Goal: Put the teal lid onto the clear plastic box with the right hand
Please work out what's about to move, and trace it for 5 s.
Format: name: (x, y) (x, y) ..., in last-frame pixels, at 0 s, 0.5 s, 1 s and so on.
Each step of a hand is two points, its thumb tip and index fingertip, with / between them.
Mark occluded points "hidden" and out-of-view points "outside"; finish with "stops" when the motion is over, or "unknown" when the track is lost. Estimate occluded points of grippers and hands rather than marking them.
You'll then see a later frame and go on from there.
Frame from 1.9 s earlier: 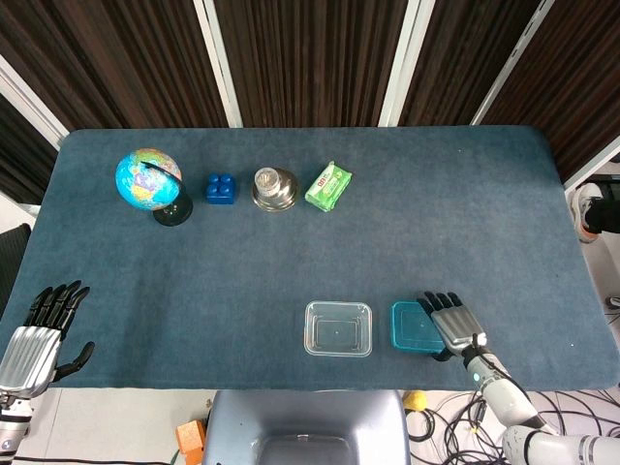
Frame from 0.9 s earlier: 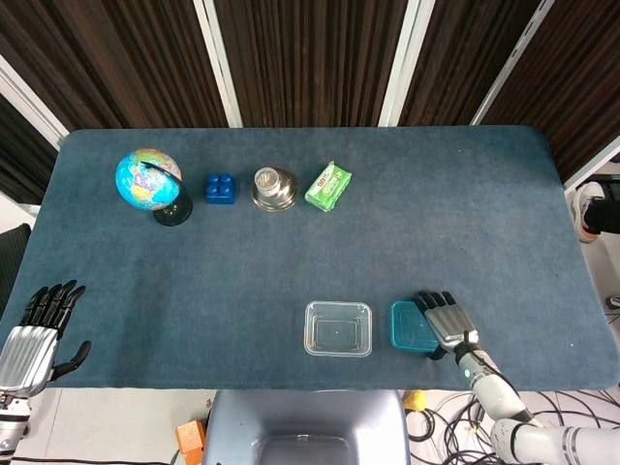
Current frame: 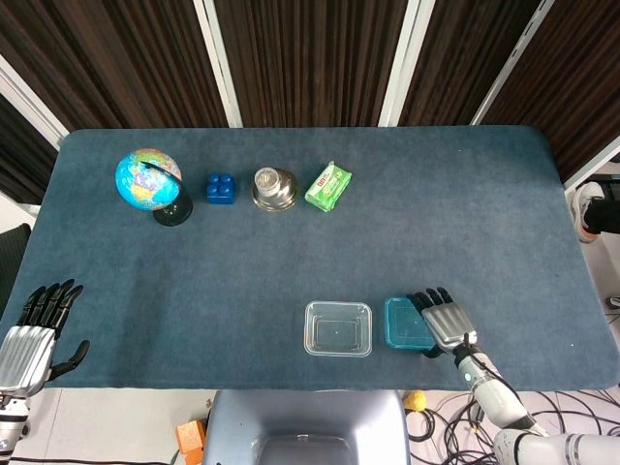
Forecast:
teal lid: (418, 324) (414, 321) (385, 321) (352, 324) (337, 327) stops
right robot hand: (422, 353)/(407, 295) (418, 349)/(403, 293) (389, 353)/(376, 292) (356, 355)/(344, 293) (342, 358)/(330, 297) (342, 358)/(330, 298) (346, 357)/(333, 296) (348, 356)/(335, 296) (347, 358)/(334, 298) stops

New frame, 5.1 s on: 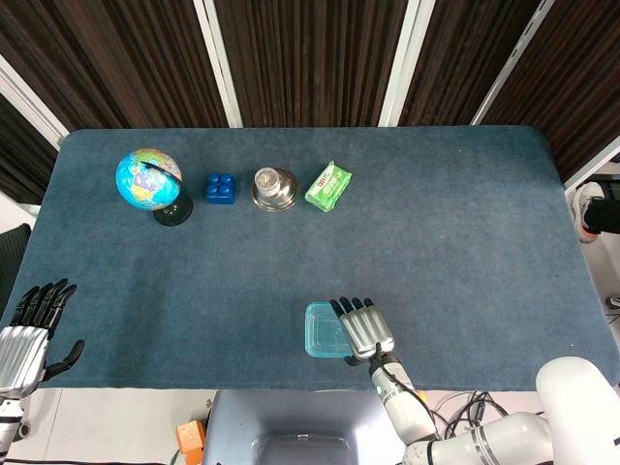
right robot hand: (345, 359)/(330, 300) (347, 359)/(330, 301) (348, 360)/(329, 300) (348, 358)/(328, 300) (350, 361)/(328, 302) (350, 362)/(328, 303) (352, 362)/(328, 303) (365, 363)/(336, 305) (374, 375)/(350, 332) (385, 379)/(360, 338) (387, 383)/(361, 343)

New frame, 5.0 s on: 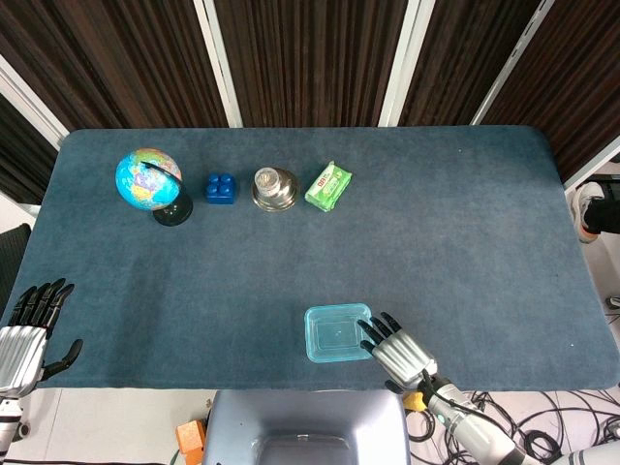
right robot hand: (387, 383)/(361, 343) (386, 380)/(362, 341) (381, 373)/(358, 331) (372, 357)/(352, 315) (372, 353)/(353, 310) (372, 351)/(353, 310) (365, 348)/(345, 305) (335, 348)/(318, 309) (328, 347)/(312, 311) stops

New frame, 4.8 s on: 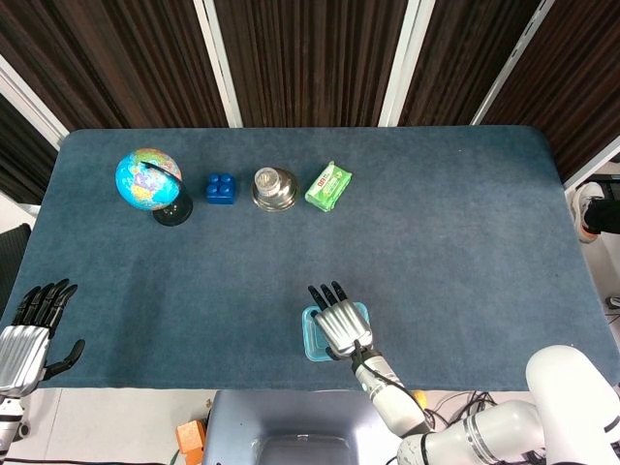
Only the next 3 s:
right robot hand: (326, 349)/(311, 313) (327, 349)/(312, 312) (327, 349)/(312, 312) (326, 350)/(312, 312) (332, 346)/(317, 307) (360, 343)/(344, 294) (401, 348)/(384, 284)

